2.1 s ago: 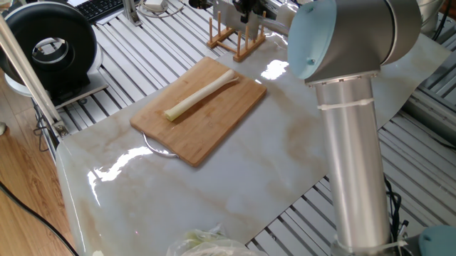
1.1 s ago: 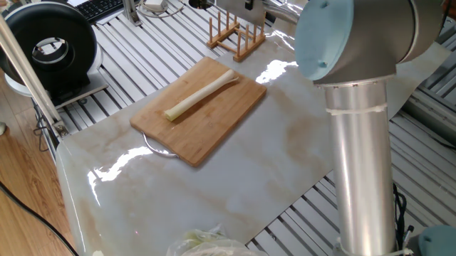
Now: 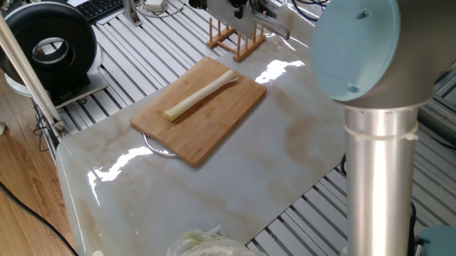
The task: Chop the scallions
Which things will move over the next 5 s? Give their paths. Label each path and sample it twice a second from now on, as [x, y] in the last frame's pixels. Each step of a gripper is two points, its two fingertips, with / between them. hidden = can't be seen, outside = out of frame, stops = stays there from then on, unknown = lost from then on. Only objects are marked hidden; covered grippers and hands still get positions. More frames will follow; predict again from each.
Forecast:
steel cleaver: [241, 18] [236, 22] [233, 26] [231, 26] [229, 30] [226, 38] [223, 45] [221, 50] [220, 49] [218, 50] [217, 53]
gripper: [237, 18]/[238, 18] [232, 22]/[232, 22] [230, 26]/[230, 26] [227, 27]/[227, 27] [227, 29]/[227, 29] [224, 40]/[224, 40] [221, 50]/[222, 50] [219, 53]/[219, 53] [217, 52]/[218, 51] [216, 52]/[216, 52] [215, 55]/[215, 55]

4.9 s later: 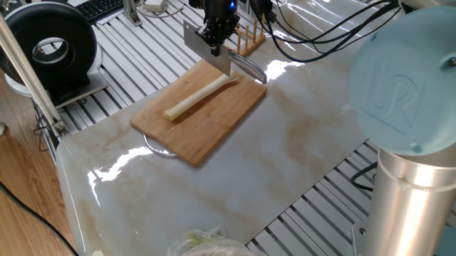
steel cleaver: [217, 53] [220, 54] [221, 53] [220, 58] [221, 61] [221, 63] [223, 66] stops
gripper: [214, 55]/[215, 55] [219, 56]/[220, 55] [219, 55]/[219, 54] [217, 61]/[218, 61] [219, 64]/[220, 64] [219, 66]/[220, 65] [221, 69]/[221, 69] stops

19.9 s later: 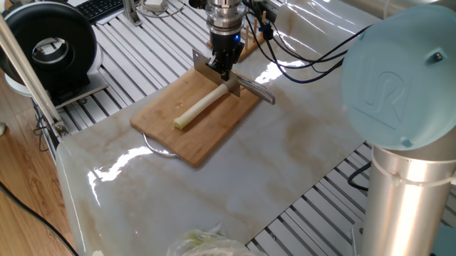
scallion stalk: [207, 102] [207, 102] [203, 101] [202, 101] [203, 101] [209, 105] [213, 107] [214, 108] [214, 108] [210, 107] [205, 104]

